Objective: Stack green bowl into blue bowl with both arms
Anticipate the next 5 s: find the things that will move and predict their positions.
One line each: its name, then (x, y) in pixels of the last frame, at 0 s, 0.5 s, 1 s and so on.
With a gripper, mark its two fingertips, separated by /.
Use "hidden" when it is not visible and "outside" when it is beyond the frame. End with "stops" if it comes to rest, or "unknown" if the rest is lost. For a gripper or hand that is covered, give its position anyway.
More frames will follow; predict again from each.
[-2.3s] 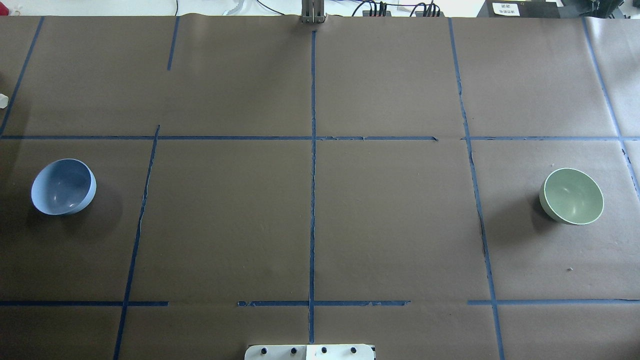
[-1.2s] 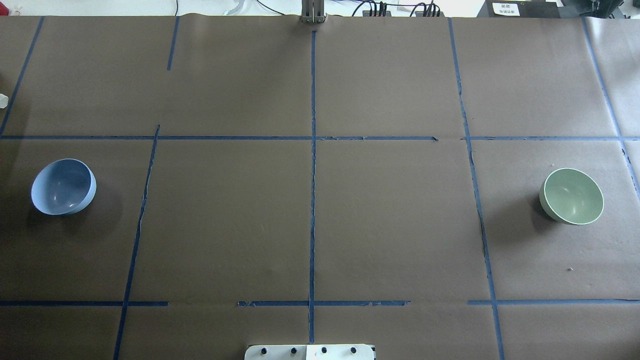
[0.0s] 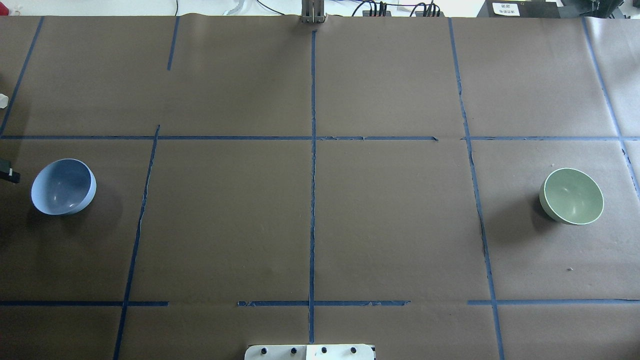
blue bowl: (63, 187) (63, 187) (69, 188) (101, 174) (192, 163) (300, 174) (314, 182) stops
robot's left gripper: outside/(17, 179) (20, 197)/(54, 190) (39, 197)/(51, 194) (70, 190)/(71, 190) (180, 167)/(182, 166) (274, 191)/(276, 190) (287, 197)/(289, 196) (275, 198)/(299, 186) (245, 189)/(283, 173) (186, 182)/(231, 169) (170, 180)/(215, 168)
robot's right gripper: outside outside outside outside outside outside outside outside outside outside (613, 188)/outside

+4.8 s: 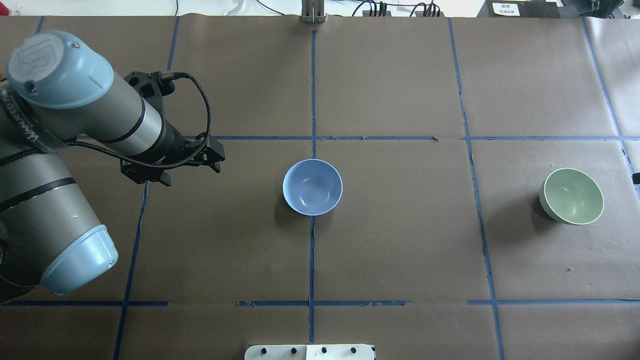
green bowl: (571, 196) (571, 196) (569, 195) (567, 193) (542, 163) (489, 135) (413, 125) (345, 142) (325, 155) (315, 164) (311, 172)
robot's left gripper: (172, 181)/(217, 168) (168, 179)/(213, 166) (168, 178)/(213, 165) (168, 177)/(213, 165) (169, 178)/(213, 166) (166, 172)/(210, 161) (120, 156)/(164, 150) (50, 139)/(97, 139) (30, 139)/(77, 140) stops
robot's right gripper: (636, 178)/outside (595, 196)/(628, 201) (583, 198)/(612, 203) (585, 197)/(591, 198) (563, 176)/(564, 176) (506, 146)/(507, 146) (433, 128)/(434, 129) (368, 149)/(369, 150) (344, 169)/(345, 169) (337, 174)/(339, 174) (334, 179)/(337, 180)

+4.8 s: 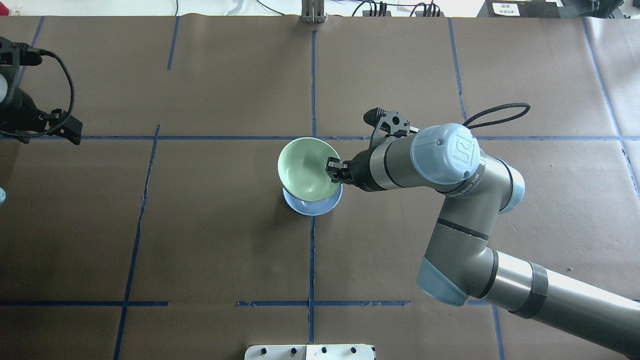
green bowl: (310, 169) (311, 175) (312, 180) stops
robot's left gripper: (30, 139)/(77, 140) (31, 139)/(78, 140) (30, 139)/(76, 141) outside/(41, 131) outside outside outside outside outside outside outside
robot's right gripper: (335, 178)/(337, 178) (330, 176)/(344, 181) (331, 164)/(366, 175) (394, 140)/(430, 144) (522, 127)/(555, 120) (634, 127)/outside outside outside outside outside outside

